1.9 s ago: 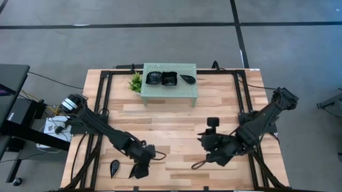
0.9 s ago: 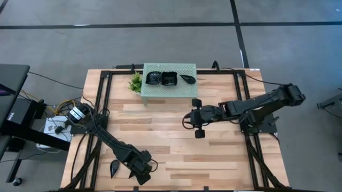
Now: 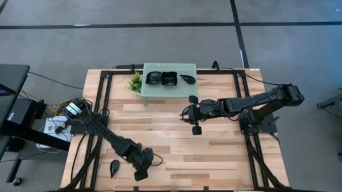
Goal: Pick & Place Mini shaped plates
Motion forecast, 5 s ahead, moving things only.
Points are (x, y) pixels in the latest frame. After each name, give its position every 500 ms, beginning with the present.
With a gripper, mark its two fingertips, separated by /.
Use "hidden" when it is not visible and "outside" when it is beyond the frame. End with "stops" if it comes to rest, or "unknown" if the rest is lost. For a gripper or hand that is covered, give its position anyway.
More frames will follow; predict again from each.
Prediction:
black teardrop mini plate: (139, 163) (147, 153) (154, 143) (159, 138) (161, 137) (162, 137) (162, 137) (162, 137) (162, 136) (167, 126) (178, 100)
robot's left gripper: (144, 166)/(144, 166) (154, 148)/(154, 148) (157, 141)/(157, 141) (158, 142)/(158, 142) (159, 140)/(159, 140) (162, 140)/(162, 140) (162, 141)/(162, 141) (162, 140)/(162, 141) (161, 137)/(161, 141) (153, 128)/(153, 132) (153, 128)/(153, 132)
robot's right gripper: (180, 120)/(180, 117) (178, 140)/(177, 137) (168, 147)/(167, 145) (161, 141)/(160, 138) (161, 142)/(161, 139) (163, 142)/(162, 139) (162, 141)/(162, 139) (162, 141)/(162, 140) (161, 140)/(161, 140) (167, 130)/(167, 130) (186, 89)/(187, 88)

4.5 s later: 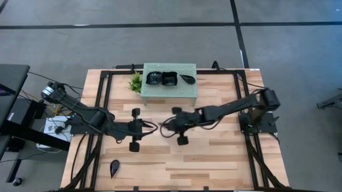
black teardrop mini plate: (167, 126) (178, 100) (187, 79) stops
black teardrop mini plate: (114, 168) (114, 168) (114, 168) (114, 168) (114, 168) (114, 168) (114, 168) (116, 167) (125, 160) (143, 143) (167, 115)
robot's left gripper: (153, 128)/(153, 132) (153, 128)/(153, 132) (153, 128)/(153, 132) (153, 128)/(153, 132) (153, 129)/(153, 134) (138, 155)/(138, 158) (117, 167)/(120, 170) (118, 166)/(120, 169) (132, 165)/(132, 165) (148, 153)/(148, 153) (168, 120)/(168, 121)
robot's right gripper: (167, 130)/(167, 130) (186, 89)/(187, 88) (187, 81)/(187, 80) (187, 81)/(188, 80) (185, 86)/(186, 83) (179, 126)/(179, 122) (178, 126)/(178, 123) (176, 120)/(176, 117) (173, 123)/(173, 120) (180, 136)/(179, 132) (197, 133)/(197, 130)

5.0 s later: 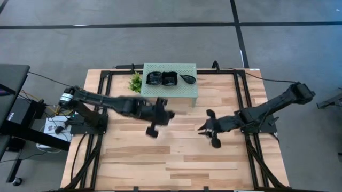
black teardrop mini plate: (167, 115) (184, 81) (186, 79) stops
robot's left gripper: (168, 120)/(168, 121) (186, 91)/(186, 91) (188, 84)/(188, 84) (187, 80)/(187, 81) (189, 82)/(189, 82) (189, 81)/(189, 83) (193, 89)/(193, 93) (159, 86)/(160, 91) (129, 98)/(130, 102) (131, 103)/(131, 107) (134, 105)/(134, 109)
robot's right gripper: (197, 133)/(197, 130) (200, 125)/(200, 122) (200, 125)/(200, 122) (200, 124)/(200, 122) (200, 124)/(200, 122) (200, 124)/(200, 122) (200, 124)/(200, 121) (208, 121)/(208, 118) (214, 113)/(214, 110) stops

